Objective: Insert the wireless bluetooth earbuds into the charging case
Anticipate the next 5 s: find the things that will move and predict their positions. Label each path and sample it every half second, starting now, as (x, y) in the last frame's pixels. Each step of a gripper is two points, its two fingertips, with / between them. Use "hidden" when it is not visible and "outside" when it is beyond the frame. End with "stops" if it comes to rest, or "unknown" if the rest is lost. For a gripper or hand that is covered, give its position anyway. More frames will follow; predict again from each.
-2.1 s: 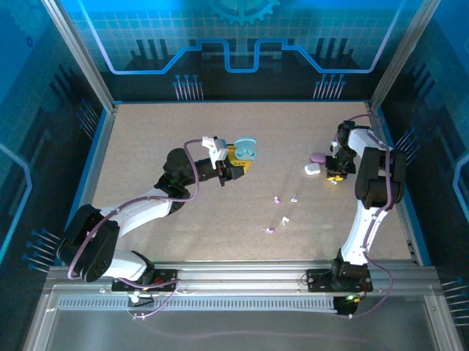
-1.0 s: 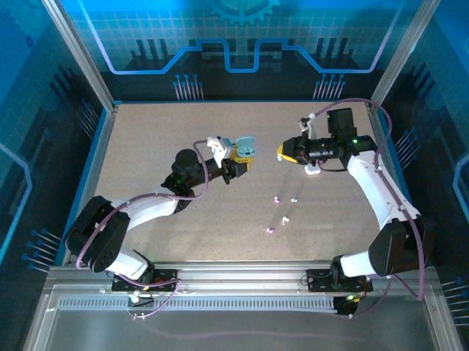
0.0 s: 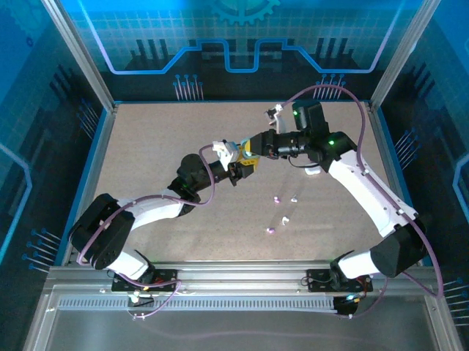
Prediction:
robot's right gripper: (246, 148)/(249, 149) (245, 147)/(248, 148) (244, 147)/(248, 148) (245, 148)/(250, 148) (247, 145)/(254, 146) (266, 131)/(277, 131) (256, 131)/(269, 134) (253, 144)/(264, 148) (258, 149)/(263, 155) (254, 148)/(256, 152) (256, 146)/(258, 149)

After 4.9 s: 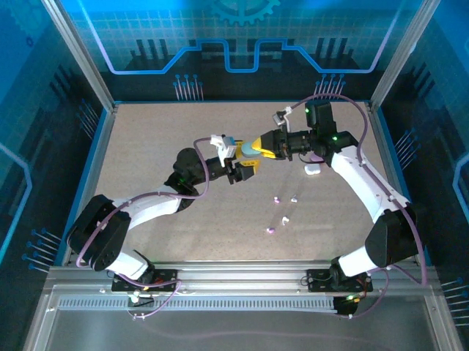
teal charging case: (251, 149) (268, 148) (256, 164) (248, 164) stops
white charging case: (312, 169) (312, 169) (312, 169) (312, 169) (312, 169) (312, 169) (312, 169) (312, 169) (311, 169) (297, 173) (296, 173)
robot's left gripper: (253, 147)/(259, 160) (237, 140)/(248, 154) (219, 134)/(234, 141) (217, 137)/(232, 143) (217, 137)/(232, 142) (214, 137)/(233, 144) (209, 135)/(231, 139) (212, 135)/(232, 140) (214, 137)/(234, 142) stops
robot's right gripper: (254, 147)/(256, 150) (271, 146)/(273, 149) (259, 161)/(262, 164) (250, 161)/(253, 163) (248, 161)/(255, 166) (249, 160)/(259, 166) (303, 148)/(314, 154) (313, 160)/(324, 167) (308, 159)/(320, 166) (295, 166)/(306, 174) (294, 163)/(308, 167)

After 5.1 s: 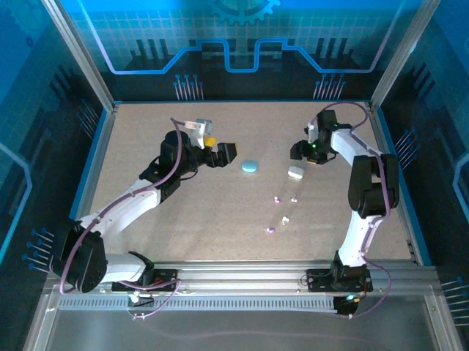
white charging case: (296, 173) (294, 174) (291, 177) (291, 178) (291, 178) (276, 156) (263, 146) (258, 150) (256, 151) (255, 152) (250, 149)
robot's left gripper: (215, 140)/(235, 145) (215, 140)/(235, 145) (215, 140)/(235, 145) (216, 140)/(235, 145) (213, 139)/(233, 142) (212, 137)/(229, 138) (236, 140)/(245, 144) (250, 146)/(257, 152) (256, 151)/(260, 154) (257, 150)/(259, 151) (249, 147)/(250, 149)
robot's right gripper: (293, 158)/(307, 161) (287, 165)/(299, 168) (281, 176)/(296, 176) (285, 180)/(298, 178) (286, 180)/(296, 178) (275, 151)/(285, 146) (258, 157)/(265, 146) (256, 157)/(263, 145) (256, 158)/(263, 146) (258, 158)/(268, 143) (267, 142)/(275, 139)

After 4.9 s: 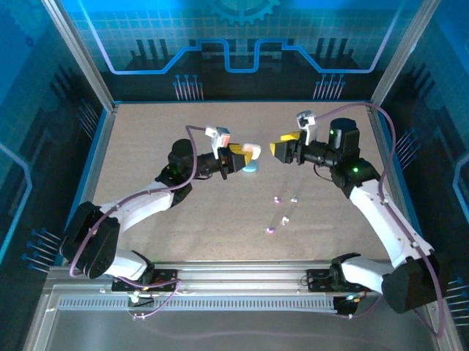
white charging case: (251, 151) (245, 138) (244, 136) (244, 137) stops
robot's left gripper: (249, 151)/(251, 153) (244, 138)/(246, 141) (243, 136)/(245, 139) (245, 140)/(247, 143) (245, 142)/(247, 146) (244, 141)/(247, 145) (244, 140)/(247, 144) (244, 142)/(248, 147) (245, 143)/(247, 147) (241, 143)/(244, 147) (240, 142)/(243, 146)
robot's right gripper: (272, 144)/(282, 139) (258, 132)/(262, 138) (253, 137)/(258, 141) (252, 131)/(257, 134) (253, 133)/(260, 136) (248, 139)/(252, 146) (246, 139)/(248, 143) (247, 141)/(249, 145) (250, 140)/(255, 147) (292, 157)/(299, 163) (286, 209)/(297, 213)

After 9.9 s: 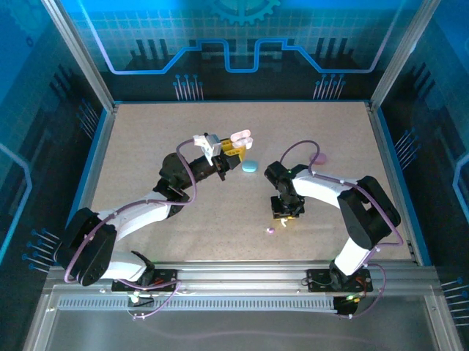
white charging case: (242, 140) (242, 140) (242, 140) (242, 140) (242, 140) (242, 140) (246, 142) (255, 145) (259, 146) stops
white earbud: (284, 222) (284, 222) (284, 222) (283, 222) (283, 222) (282, 216) (280, 208) hidden hidden hidden hidden
robot's left gripper: (241, 143)/(244, 147) (241, 143)/(244, 147) (241, 143)/(244, 147) (241, 143)/(244, 147) (241, 143)/(244, 147) (241, 144)/(244, 148) (245, 146)/(248, 149) (257, 150)/(260, 153) stops
robot's right gripper: (279, 217)/(288, 217) (279, 218)/(288, 217) (280, 219)/(288, 218) (280, 218)/(288, 218) (280, 219)/(287, 218) (280, 219)/(287, 218) (274, 171)/(280, 171) (266, 142)/(272, 142) (260, 139)/(266, 140) (256, 141)/(263, 141) (255, 143)/(261, 143)

